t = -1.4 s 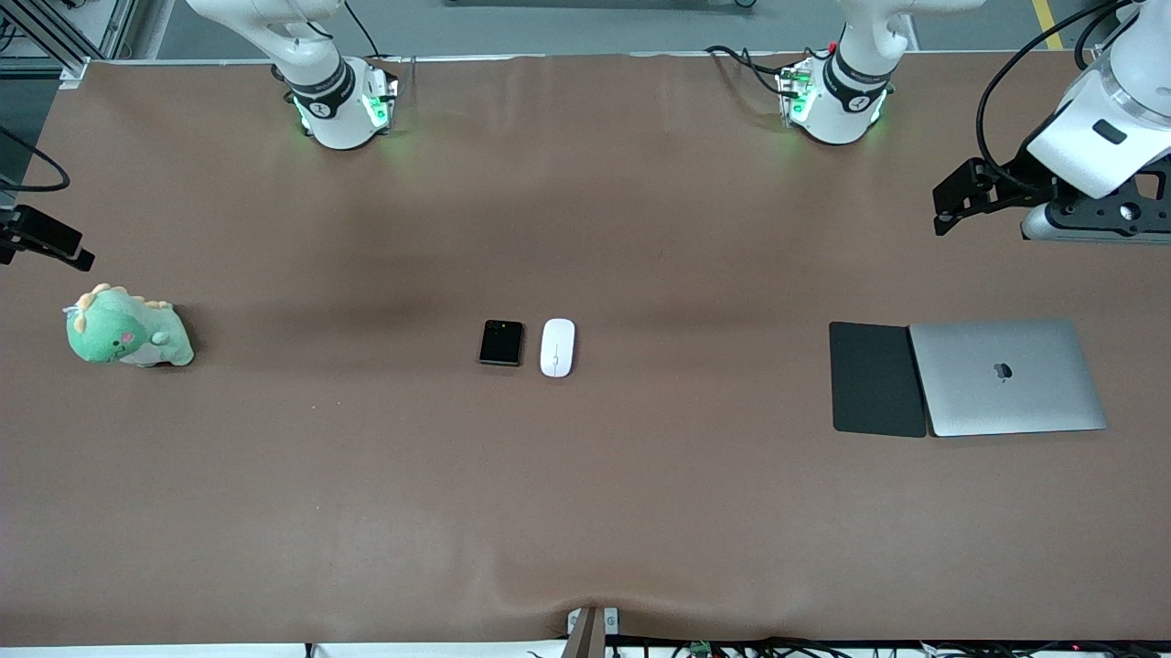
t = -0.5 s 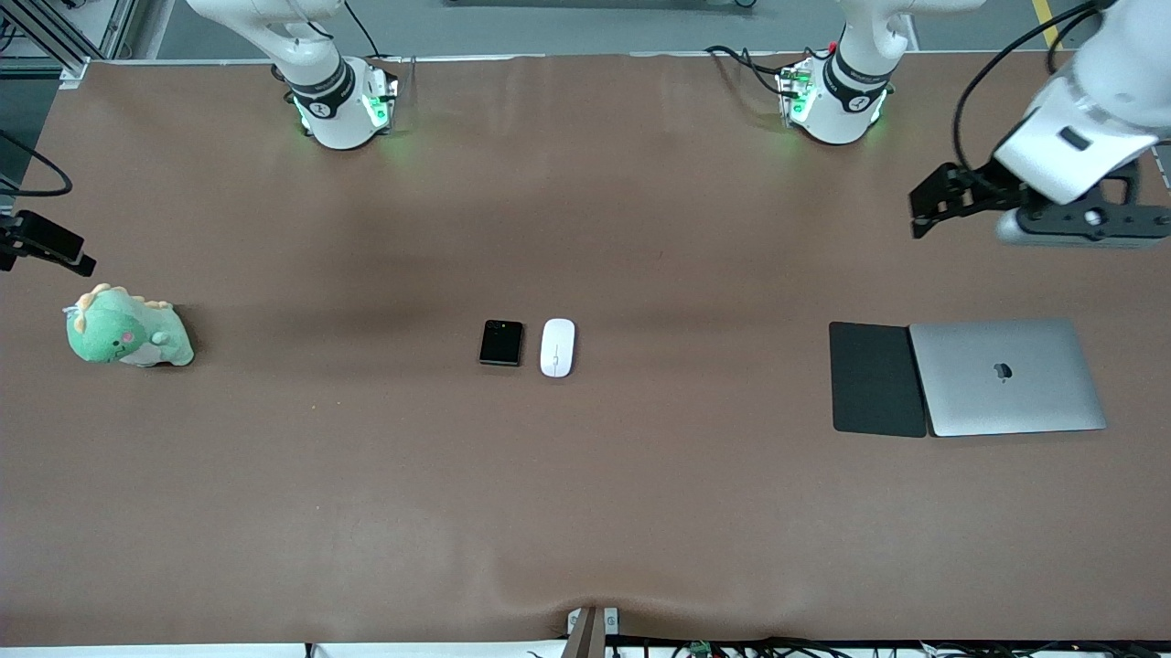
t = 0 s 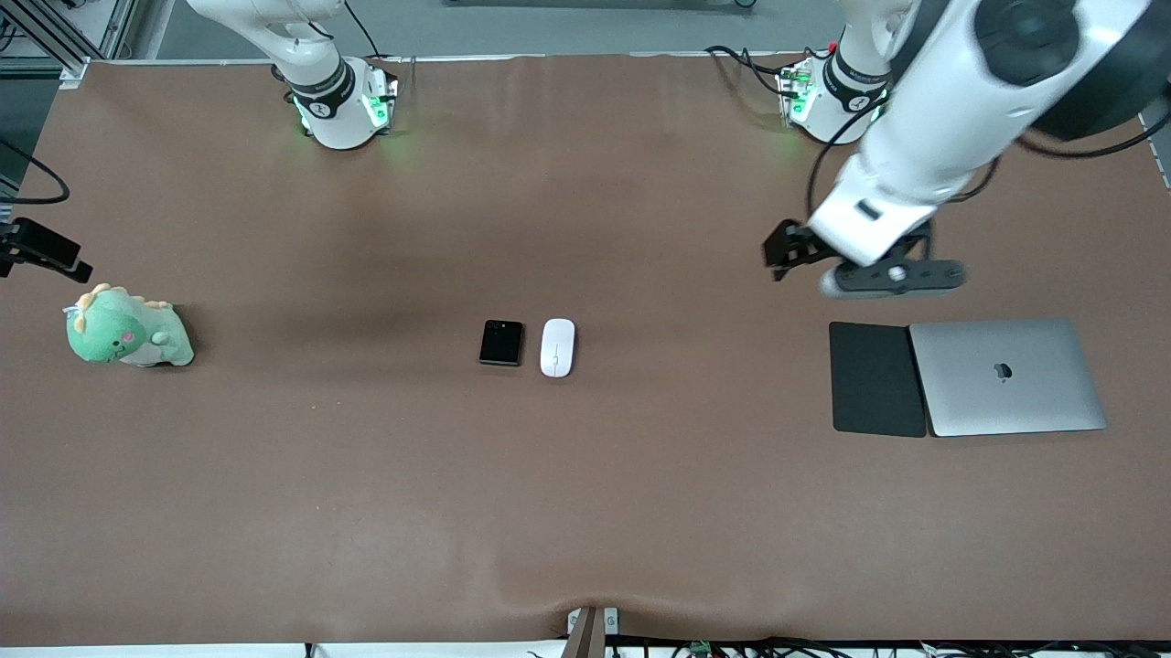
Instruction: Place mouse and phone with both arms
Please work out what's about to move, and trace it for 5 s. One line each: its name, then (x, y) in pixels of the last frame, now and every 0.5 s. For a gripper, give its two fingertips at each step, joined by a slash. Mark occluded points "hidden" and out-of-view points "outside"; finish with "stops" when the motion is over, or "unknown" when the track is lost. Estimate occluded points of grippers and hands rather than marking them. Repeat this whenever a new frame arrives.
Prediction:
robot's left gripper: (780, 274)/(850, 272) (676, 307)/(739, 302) (620, 330)/(677, 325) (584, 342)/(636, 339) (561, 349)/(612, 347) (553, 350)/(602, 349) (541, 349)/(589, 349) (538, 345)/(585, 346) (538, 346)/(584, 348) (543, 349)/(574, 350) (551, 347)/(582, 346)

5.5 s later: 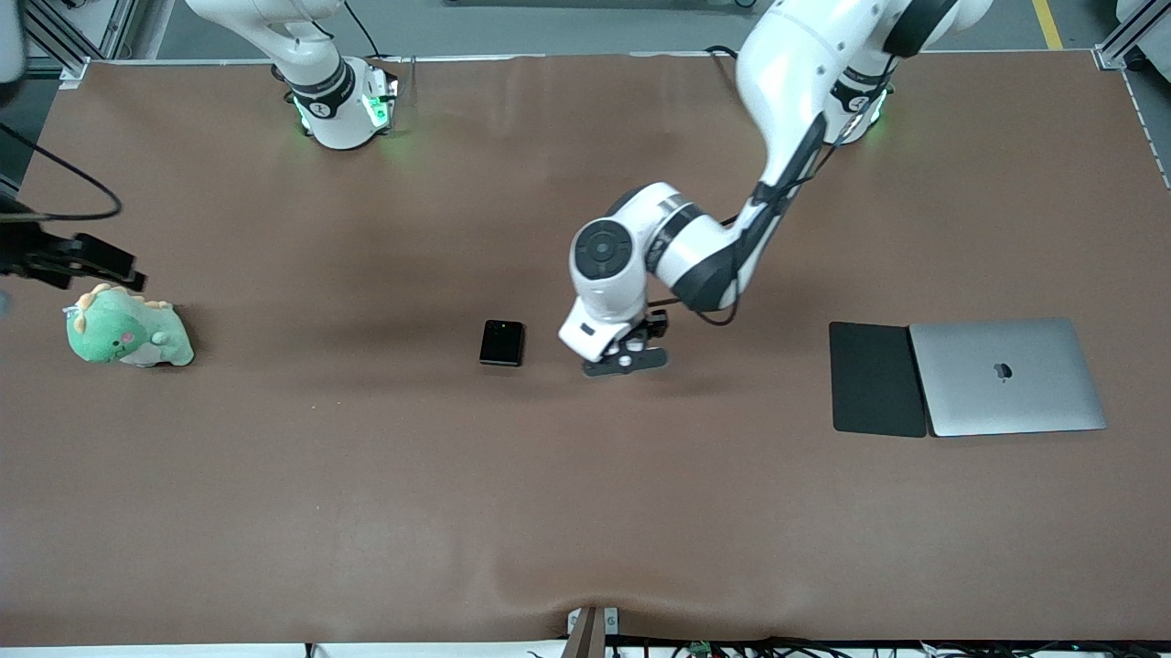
white computer mouse: hidden hidden hidden (864, 360) (870, 365) (878, 371) (885, 377) (883, 382) stops
small black phone: (501, 342) (501, 342) (501, 342) (501, 342) (502, 342) (503, 342) (503, 341) (488, 338) (373, 333) (253, 325) (254, 329)
robot's left gripper: (607, 345)/(639, 341) (683, 334)/(718, 329) (772, 344)/(807, 340) (836, 358)/(872, 358) (866, 357)/(900, 358) (874, 366)/(907, 367) (867, 379)/(899, 380) (865, 384)/(896, 385) (860, 386)/(893, 388) (857, 386)/(908, 390) (873, 363)/(931, 368)
robot's right gripper: (67, 282)/(135, 284) (230, 314)/(290, 318) (393, 343)/(450, 344) (466, 366)/(515, 365) (469, 362)/(516, 362) (475, 354)/(521, 353) (474, 355)/(520, 354) (473, 348)/(511, 350) (334, 350)/(377, 353) (217, 333)/(261, 334) (238, 344)/(279, 344)

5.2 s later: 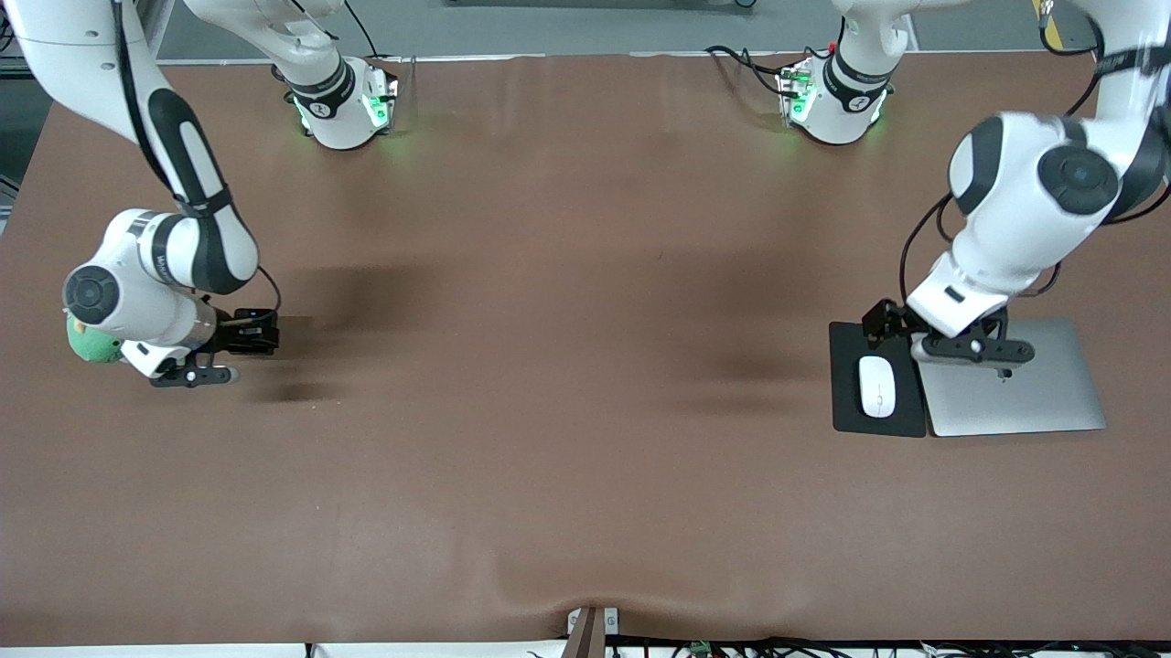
robot's left gripper: (873, 344)/(935, 349) (906, 276)/(979, 282) (940, 244)/(1020, 250) (931, 231)/(1010, 236) (940, 231)/(1019, 235) (940, 230)/(1019, 234) (956, 233)/(1035, 236) (948, 232)/(1027, 235) stops
robot's right gripper: (233, 346)/(273, 343) (216, 356)/(255, 353) (222, 360)/(262, 356) (219, 363)/(258, 357) (201, 361)/(249, 355) (147, 360)/(202, 358) (81, 318)/(144, 316) (33, 275)/(106, 275) (45, 277)/(119, 275) (44, 272)/(118, 272) (47, 263)/(119, 267)

